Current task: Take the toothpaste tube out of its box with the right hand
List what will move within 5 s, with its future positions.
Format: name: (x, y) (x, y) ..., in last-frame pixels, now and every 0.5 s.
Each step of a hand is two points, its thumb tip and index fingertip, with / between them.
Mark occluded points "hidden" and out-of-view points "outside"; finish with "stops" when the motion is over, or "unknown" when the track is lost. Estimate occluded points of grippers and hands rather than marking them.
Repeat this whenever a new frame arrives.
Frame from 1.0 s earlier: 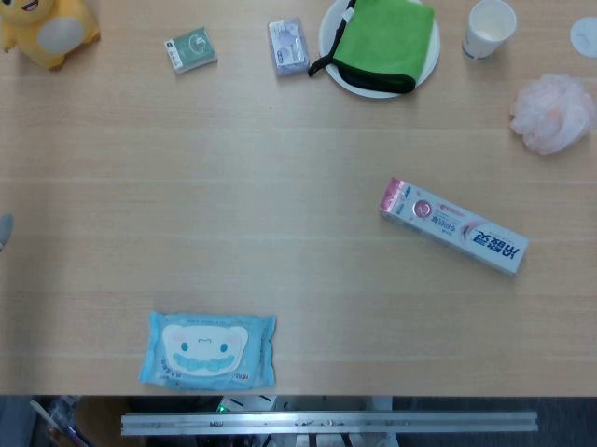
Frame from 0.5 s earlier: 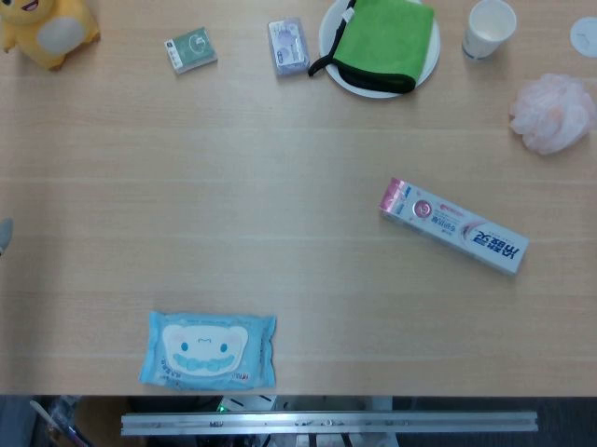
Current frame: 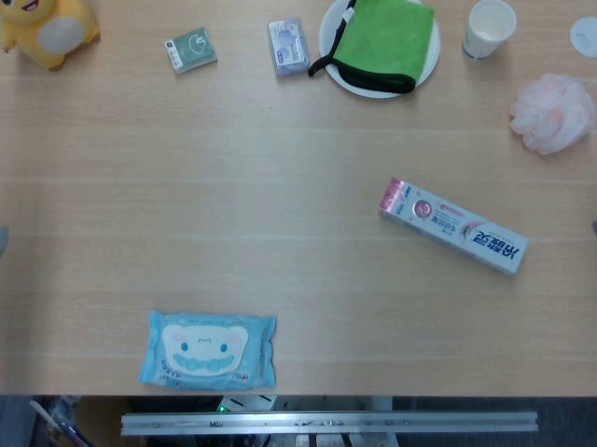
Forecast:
white and pink toothpaste box: (454, 226) (454, 226) (454, 226) (454, 226) (454, 226) (455, 227) (457, 224) (459, 217) (468, 197) (481, 197) (495, 196)
left robot hand: (5, 228)/(0, 156) (7, 230)/(0, 157) (8, 234)/(0, 161) (8, 238)/(0, 166) (8, 243)/(0, 170) (5, 247)/(0, 174) (5, 248)/(0, 175) (5, 248)/(0, 175) (8, 244)/(0, 171) (18, 238)/(0, 165) (17, 237)/(0, 164)
right robot hand: (595, 279)/(593, 226) (552, 251)/(553, 197) (514, 269)/(508, 208) (493, 268)/(488, 204) (485, 271)/(481, 207) (478, 271)/(476, 207) (473, 267)/(474, 204) (472, 260)/(475, 198) (479, 244)/(489, 181) (494, 240)/(499, 177) (519, 232)/(511, 169)

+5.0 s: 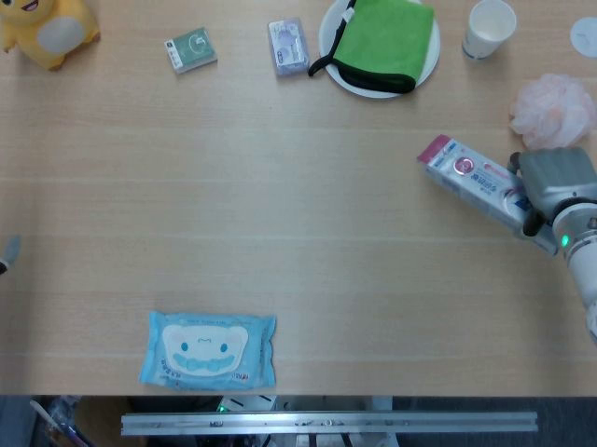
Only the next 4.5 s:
white and pink toothpaste box: (495, 196) (502, 213) (517, 244) (506, 229) (500, 234) (503, 241) (510, 266) (511, 271) stops
white toothpaste tube: hidden hidden hidden (425, 193) (392, 186) stops
left robot hand: (17, 237)/(0, 164) (18, 237)/(0, 163) (20, 237)/(0, 163) (21, 237)/(0, 164) (22, 237)/(0, 164) (23, 237)/(0, 163) (23, 235)/(0, 161) (26, 223)/(0, 148) (31, 217)/(0, 141) (35, 219)/(0, 142)
right robot hand: (519, 232)/(511, 169) (530, 247)/(516, 183) (547, 273)/(528, 212) (539, 260)/(518, 197) (533, 266)/(510, 202) (538, 275)/(513, 211) (531, 268)/(498, 178) (547, 245)/(526, 150) (573, 242)/(561, 148) outside

